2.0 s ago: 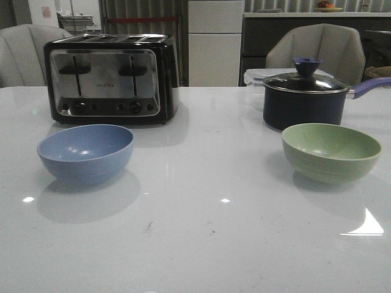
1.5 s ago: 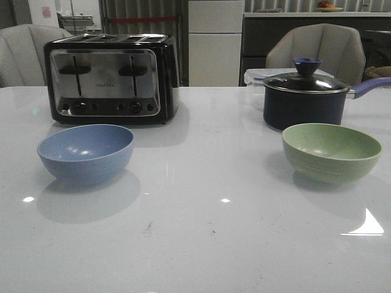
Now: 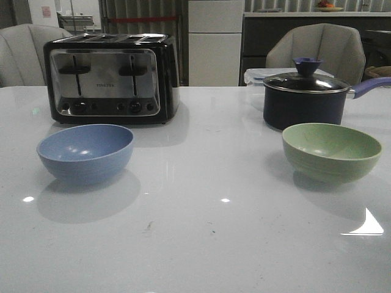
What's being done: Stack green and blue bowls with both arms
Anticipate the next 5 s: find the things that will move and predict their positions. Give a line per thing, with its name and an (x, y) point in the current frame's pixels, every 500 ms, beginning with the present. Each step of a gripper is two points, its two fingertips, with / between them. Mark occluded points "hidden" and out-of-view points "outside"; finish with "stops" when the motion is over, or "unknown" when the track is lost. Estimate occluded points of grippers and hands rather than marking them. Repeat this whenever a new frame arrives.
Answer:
green bowl: (332, 153) (332, 153) (332, 153) (332, 153) (311, 148) (230, 160) (190, 190) stops
robot's left gripper: outside outside outside outside outside outside outside outside outside outside outside/(22, 116)
robot's right gripper: outside outside (363, 140)/outside (354, 161)/(380, 161) (345, 140)/(358, 140) (248, 161)/(260, 160) (218, 186)/(240, 184) (237, 137)/(264, 131) (329, 125)/(358, 114) (359, 127)/(388, 114) (359, 129)/(388, 115)

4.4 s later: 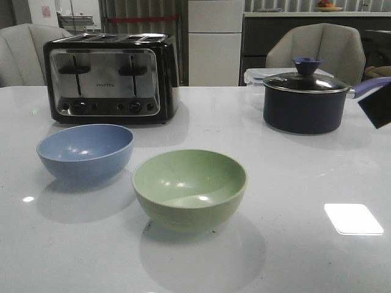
blue bowl: (86, 154) (86, 154) (86, 154) (84, 153) (82, 150) (149, 102) (176, 142) (196, 173) (194, 175) stops
robot's left gripper: outside outside/(5, 110) (34, 144)/(66, 145) (51, 154)/(61, 155) (51, 144)/(59, 145) (112, 89)/(120, 91) (155, 140)/(162, 142) (161, 161)/(168, 163) (151, 162)/(167, 168) (114, 81)/(137, 87) outside

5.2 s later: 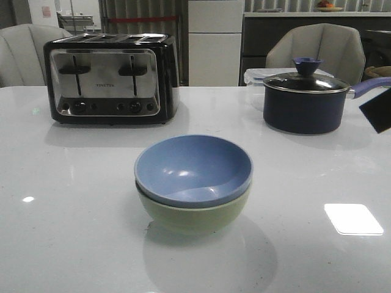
robot's right gripper: (360, 129)/(388, 116) (360, 129)/(388, 116) (369, 126)/(380, 120) (369, 127)/(381, 121) (370, 127)/(381, 122) (370, 127)/(381, 122) (370, 127)/(381, 122) (370, 127)/(381, 122) (372, 127)/(383, 122) outside outside

